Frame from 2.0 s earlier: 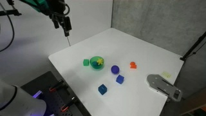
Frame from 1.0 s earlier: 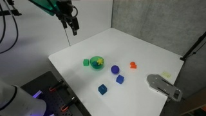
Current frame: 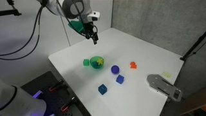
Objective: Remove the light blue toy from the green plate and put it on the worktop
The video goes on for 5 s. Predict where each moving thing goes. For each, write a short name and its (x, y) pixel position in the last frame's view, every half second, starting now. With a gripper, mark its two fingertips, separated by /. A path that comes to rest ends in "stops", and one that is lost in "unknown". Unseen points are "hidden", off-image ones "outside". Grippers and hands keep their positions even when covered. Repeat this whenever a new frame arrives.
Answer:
gripper: (95, 44)/(89, 39) (97, 54)/(91, 50) (97, 59)/(92, 55) (96, 63)/(92, 58) (97, 64)/(93, 60) (97, 65)/(93, 60) (96, 65)/(93, 62) (95, 61)/(94, 60) (96, 53)/(96, 53) (97, 56)/(95, 54) (97, 61)/(93, 57)

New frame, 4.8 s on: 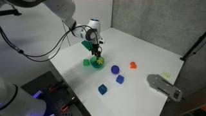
teal toy: (96, 63) (96, 63) (96, 63) (96, 63) (97, 60) (99, 56) (105, 55) (114, 65) (113, 81) (112, 85) (112, 85)
gripper: (97, 60)/(93, 55) (97, 64)/(93, 59) (97, 64)/(92, 60) (96, 63)/(93, 61) (97, 61)/(96, 60) (99, 53)/(98, 52) (106, 52)/(105, 51) (114, 64)/(113, 63) (119, 74)/(115, 71) (121, 75)/(114, 69) (118, 69)/(111, 64)

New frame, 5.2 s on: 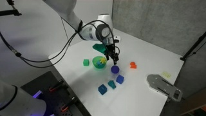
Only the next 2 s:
gripper: (115, 64)/(108, 60) (106, 55)/(99, 51) (97, 46)/(91, 41) (94, 39)/(87, 33) (98, 34)/(89, 30)

